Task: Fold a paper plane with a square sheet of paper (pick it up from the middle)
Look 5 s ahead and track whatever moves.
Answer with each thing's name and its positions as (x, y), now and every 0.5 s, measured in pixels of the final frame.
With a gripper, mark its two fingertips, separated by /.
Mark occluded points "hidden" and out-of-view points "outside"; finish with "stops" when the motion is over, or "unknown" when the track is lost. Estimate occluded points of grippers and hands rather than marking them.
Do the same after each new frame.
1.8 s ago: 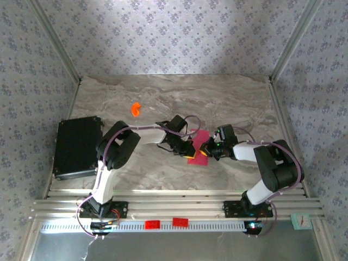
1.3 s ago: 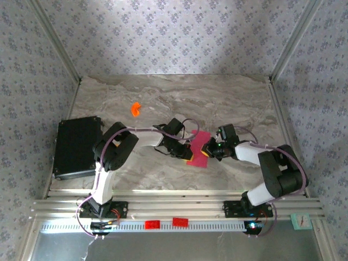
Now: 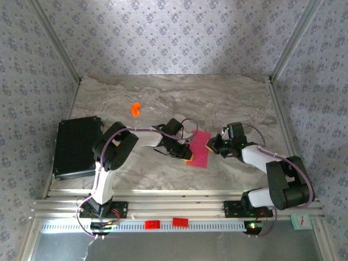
robot's left gripper: (191, 160)/(191, 160) (190, 161)/(191, 161) (184, 164)/(184, 164) (196, 155)/(196, 155) (188, 164)/(188, 164) (183, 164)/(183, 164) (191, 156)/(191, 156) stops
robot's right gripper: (207, 145)/(207, 145) (200, 151)/(200, 151) (199, 151)/(199, 151) (199, 151)/(199, 151) (199, 151)/(199, 151) (199, 151)/(199, 151) (198, 151)/(199, 151) (196, 149)/(196, 149) (205, 146)/(205, 146) (199, 150)/(199, 151) (199, 151)/(200, 151)

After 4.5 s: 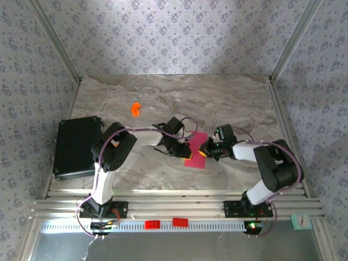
robot's left gripper: (190, 158)/(190, 158) (192, 157)/(192, 157) (195, 159)/(195, 159) (190, 162)/(191, 162) (182, 167)/(182, 167) (190, 157)/(190, 157) (188, 161)/(188, 161) (189, 161)/(189, 161) (188, 161)/(188, 161) (191, 149)/(191, 149) (189, 153)/(189, 153)
robot's right gripper: (199, 151)/(199, 151) (199, 151)/(199, 151) (199, 151)/(200, 151) (200, 151)/(200, 151) (200, 151)/(200, 151) (199, 151)/(200, 151) (196, 151)/(196, 151) (198, 152)/(198, 152) (208, 143)/(210, 146) (204, 157)/(210, 162) (198, 162)/(205, 167)

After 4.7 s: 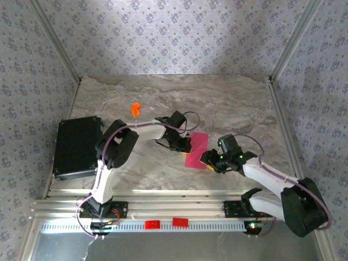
pink sheet of paper: (197, 151) (197, 150) (197, 150) (197, 150) (197, 149) (205, 145) (203, 147) (197, 150) (193, 150) stops
robot's left gripper: (189, 152)/(189, 153) (189, 153)/(189, 153) (189, 153)/(190, 153) (190, 154)/(190, 154) (189, 155)/(189, 155) (169, 139)/(174, 138) (147, 134)/(152, 132) (143, 136)/(150, 133) (171, 144)/(176, 142) (176, 149)/(182, 147) (181, 151)/(186, 149)
robot's right gripper: (201, 160)/(207, 165) (196, 160)/(202, 165) (198, 149)/(203, 154) (201, 148)/(204, 152) (201, 148)/(202, 149) (202, 134)/(203, 134) (203, 141)/(204, 140) (181, 147)/(190, 147) (198, 151)/(199, 152) stops

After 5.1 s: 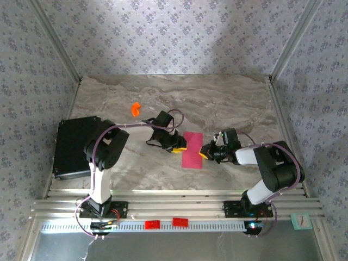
pink sheet of paper: (192, 150) (192, 150) (192, 150) (192, 150) (192, 150) (194, 150) (194, 150) (193, 150) (193, 150) (188, 149) (183, 148)
robot's left gripper: (181, 151)/(186, 149) (183, 151)/(187, 149) (180, 148)/(186, 146) (180, 153)/(186, 151) (182, 153)/(188, 151) (185, 153)/(191, 151) (186, 148)/(192, 146) (185, 145)/(190, 142) (186, 147)/(188, 146) (181, 146)/(181, 146) (175, 145)/(175, 144)
robot's right gripper: (199, 152)/(200, 153) (199, 152)/(200, 153) (200, 153)/(200, 153) (200, 153)/(200, 153) (200, 153)/(200, 153) (200, 153)/(200, 153) (200, 153)/(200, 153) (200, 153)/(200, 153) (200, 153)/(200, 153) (201, 147)/(206, 150) (181, 166)/(188, 159)

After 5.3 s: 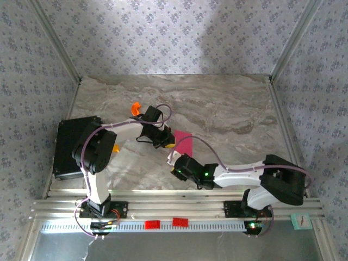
robot's left gripper: (175, 145)/(175, 145) (175, 145)/(175, 145) (175, 145)/(175, 145) (175, 145)/(175, 145) (169, 146)/(176, 143) (166, 137)/(171, 134) (179, 139)/(180, 139) (178, 147)/(179, 147) stops
robot's right gripper: (174, 167)/(181, 158) (177, 163)/(181, 158) (178, 161)/(181, 157) (180, 160)/(180, 159) (180, 160)/(180, 159) (180, 158)/(180, 158) (178, 162)/(178, 162) (179, 163)/(179, 163) (181, 161)/(182, 161) stops

